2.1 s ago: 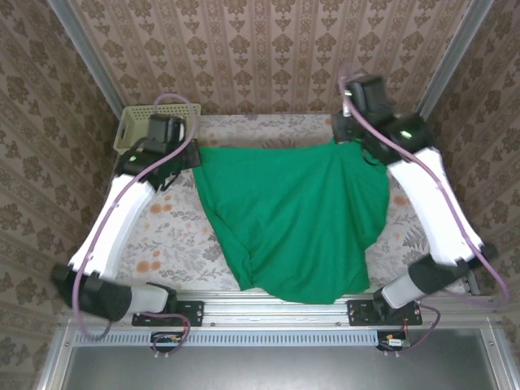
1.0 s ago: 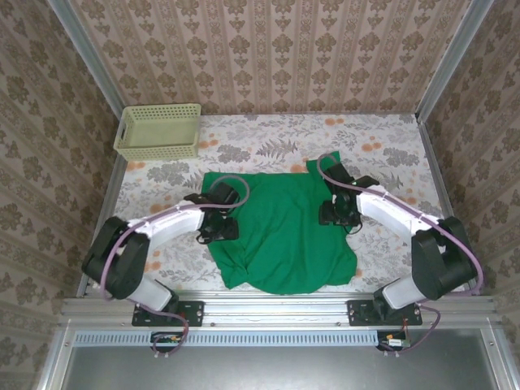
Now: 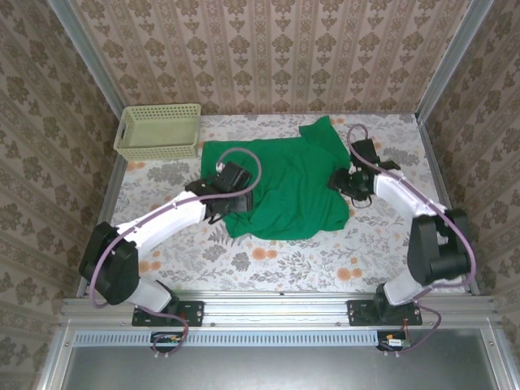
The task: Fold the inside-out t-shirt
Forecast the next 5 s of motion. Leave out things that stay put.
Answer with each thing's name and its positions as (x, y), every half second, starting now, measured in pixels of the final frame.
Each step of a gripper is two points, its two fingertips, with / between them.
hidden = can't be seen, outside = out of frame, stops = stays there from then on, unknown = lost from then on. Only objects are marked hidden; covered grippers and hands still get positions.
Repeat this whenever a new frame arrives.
robot's left gripper: (225, 199)/(245, 199) (235, 225)/(246, 226) (229, 219)/(230, 219) (201, 218)/(208, 216) (255, 203)/(272, 206) (286, 206)/(302, 207) (297, 206)/(307, 206) (302, 205)/(304, 205) (301, 206)/(303, 206) (297, 210)/(303, 210) (291, 211)/(299, 210)
robot's right gripper: (333, 186)/(347, 192) (335, 219)/(348, 224) (350, 209)/(351, 210) (347, 187)/(348, 187) (318, 190)/(319, 190) (304, 180)/(307, 181) (319, 191)/(327, 192) (315, 208)/(322, 210) (315, 214)/(320, 214) (334, 201)/(334, 201) (355, 215)/(355, 215)

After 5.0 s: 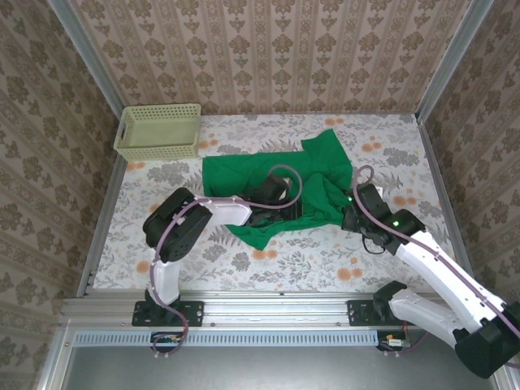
green t-shirt: (279, 188) (281, 188) (282, 189) (286, 183) (303, 181) (295, 185) (299, 182) (302, 179) stops
robot's left gripper: (291, 211)/(300, 210) (263, 225)/(279, 228) (258, 234)/(266, 235) (242, 189)/(243, 189) (222, 172)/(224, 172) (219, 191)/(240, 190) (252, 202)/(269, 203) (218, 201)/(226, 200) (229, 203)/(230, 203) (231, 209)/(239, 208) (230, 215)/(239, 213)
robot's right gripper: (355, 215)/(355, 215) (343, 193)/(344, 193) (343, 189)/(344, 189) (376, 176)/(377, 176) (369, 161)/(370, 161) (332, 156)/(333, 156) (344, 153)/(344, 153) (375, 152)/(376, 152) (357, 153)/(358, 153) (360, 152)/(360, 152) (361, 152)/(362, 152)

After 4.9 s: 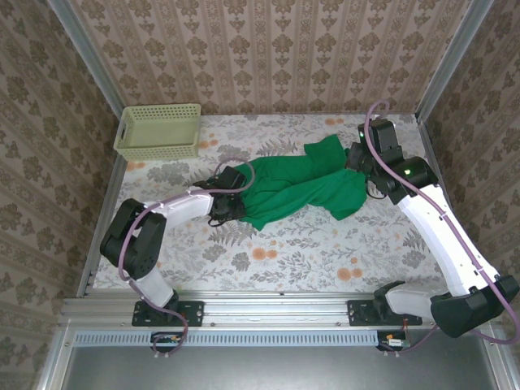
green t-shirt: (302, 182) (303, 174) (304, 166) (299, 174) (302, 154) (308, 193) (302, 217) (296, 211) stops
robot's left gripper: (231, 215)/(239, 213) (234, 216)/(240, 215) (230, 159)/(230, 159) (202, 142)/(203, 142) (160, 118)/(160, 118) (155, 130)/(156, 130) (200, 150)/(201, 150) (211, 150)/(211, 149) (198, 135)/(212, 130) (218, 186)/(231, 182) (215, 185)/(228, 180)
robot's right gripper: (361, 152)/(362, 152) (361, 152)/(362, 152) (404, 136)/(405, 137) (409, 126)/(410, 126) (435, 102)/(436, 102) (475, 108)/(476, 108) (358, 106)/(359, 106) (319, 117)/(323, 117) (330, 106)/(348, 107) (343, 152)/(358, 155) (344, 149)/(357, 152)

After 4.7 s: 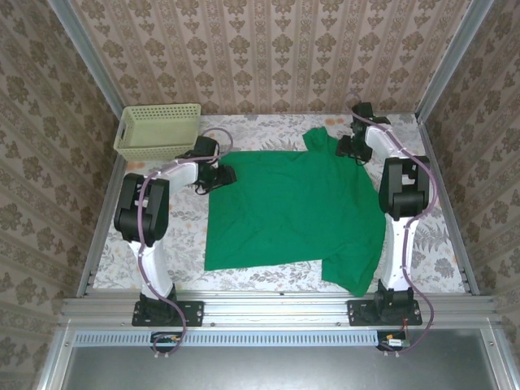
robot's left gripper: (219, 185)/(232, 180) (212, 187)/(225, 181) (209, 189)/(223, 184) (251, 149)/(265, 147) (298, 143)/(309, 143) (303, 148)/(313, 148) (308, 153)/(309, 153) (300, 161)/(303, 161) (305, 149)/(316, 149) (307, 153)/(314, 153) (308, 155)/(308, 155)
robot's right gripper: (341, 154)/(357, 158) (353, 156)/(364, 159) (358, 156)/(368, 159) (330, 130)/(341, 131) (333, 140)/(342, 142) (334, 145)/(343, 147) (342, 161)/(345, 163) (344, 167)/(346, 169) (343, 145)/(348, 148) (342, 146)/(348, 149) (341, 150)/(347, 153)

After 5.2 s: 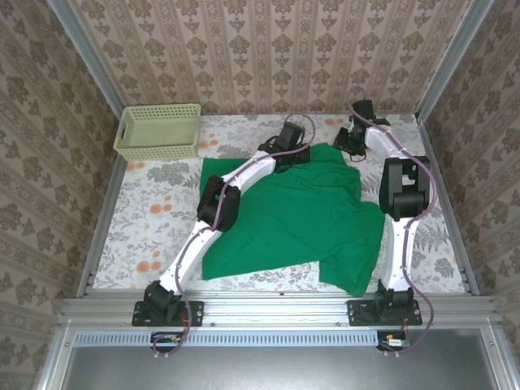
robot's left gripper: (306, 155)/(306, 155) (302, 151)/(302, 151) (296, 150)/(297, 150) (297, 144)/(297, 144) (290, 148)/(291, 148) (290, 149)/(291, 149) (284, 150)/(289, 149) (292, 139)/(300, 137) (309, 153)/(317, 151) (310, 162)/(317, 160) (310, 162)/(317, 161)
robot's right gripper: (337, 146)/(344, 149) (326, 139)/(335, 142) (327, 143)/(328, 143) (331, 128)/(335, 130) (325, 132)/(333, 135) (317, 139)/(324, 140) (329, 140)/(334, 142) (331, 142)/(337, 144) (342, 155)/(348, 158) (345, 137)/(352, 140) (337, 141)/(347, 144)

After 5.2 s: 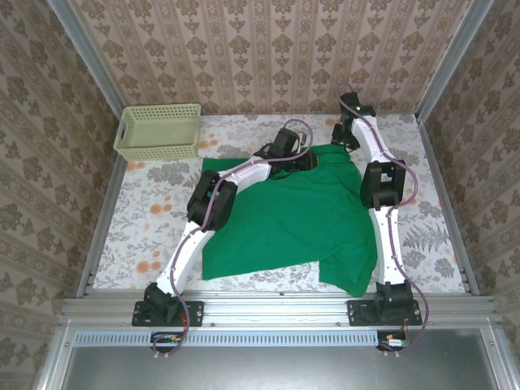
green t-shirt: (293, 215) (293, 215) (294, 215) (296, 213) (299, 211) (299, 210) (300, 203) (297, 196) (296, 196) (297, 201) (298, 206)
robot's left gripper: (309, 164)/(316, 163) (309, 166)/(316, 165) (271, 168)/(282, 165) (206, 166)/(222, 163) (208, 159)/(225, 157) (216, 157)/(224, 155) (220, 152)/(220, 152) (207, 141)/(207, 141) (210, 159)/(211, 159) (208, 179)/(211, 179) (206, 175)/(214, 174)
robot's right gripper: (338, 143)/(349, 146) (339, 149)/(346, 150) (343, 147)/(343, 147) (352, 133)/(353, 133) (365, 136)/(366, 136) (370, 135)/(371, 136) (371, 111)/(371, 111) (359, 105)/(360, 105) (358, 133)/(358, 133) (365, 155)/(365, 155) (364, 164)/(365, 164)

